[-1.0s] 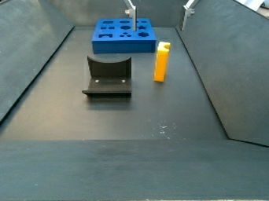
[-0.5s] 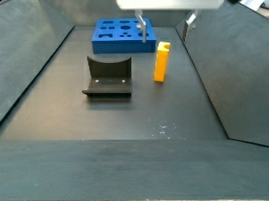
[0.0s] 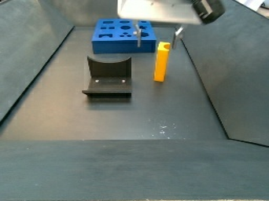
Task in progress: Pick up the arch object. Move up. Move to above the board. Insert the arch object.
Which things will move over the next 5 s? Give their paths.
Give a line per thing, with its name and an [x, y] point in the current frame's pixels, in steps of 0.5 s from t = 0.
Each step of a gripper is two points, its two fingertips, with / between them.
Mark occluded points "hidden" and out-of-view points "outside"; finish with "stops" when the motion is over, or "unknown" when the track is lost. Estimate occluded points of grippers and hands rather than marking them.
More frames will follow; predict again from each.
yellow arch block: [162, 62] [162, 62] [161, 60] [161, 59] [160, 52] [163, 39] [168, 24] [173, 10] [176, 1] hidden hidden
gripper: [141, 45]/[171, 48] [144, 58]/[172, 60] [152, 56]/[164, 58] [152, 56]/[164, 57] [151, 48]/[164, 49] [153, 35]/[167, 36] [158, 19]/[174, 20] outside outside outside outside

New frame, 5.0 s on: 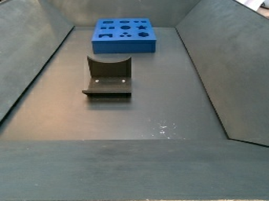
yellow arch block: hidden hidden hidden hidden [130, 2] [127, 8] [123, 17] [118, 20] [113, 20] [109, 20] [106, 20]
gripper: outside outside outside outside outside outside/[128, 3] [118, 13]/[123, 17] [116, 15]/[118, 19] [112, 14]/[113, 18] [109, 15]/[108, 18] [106, 16]/[105, 19]

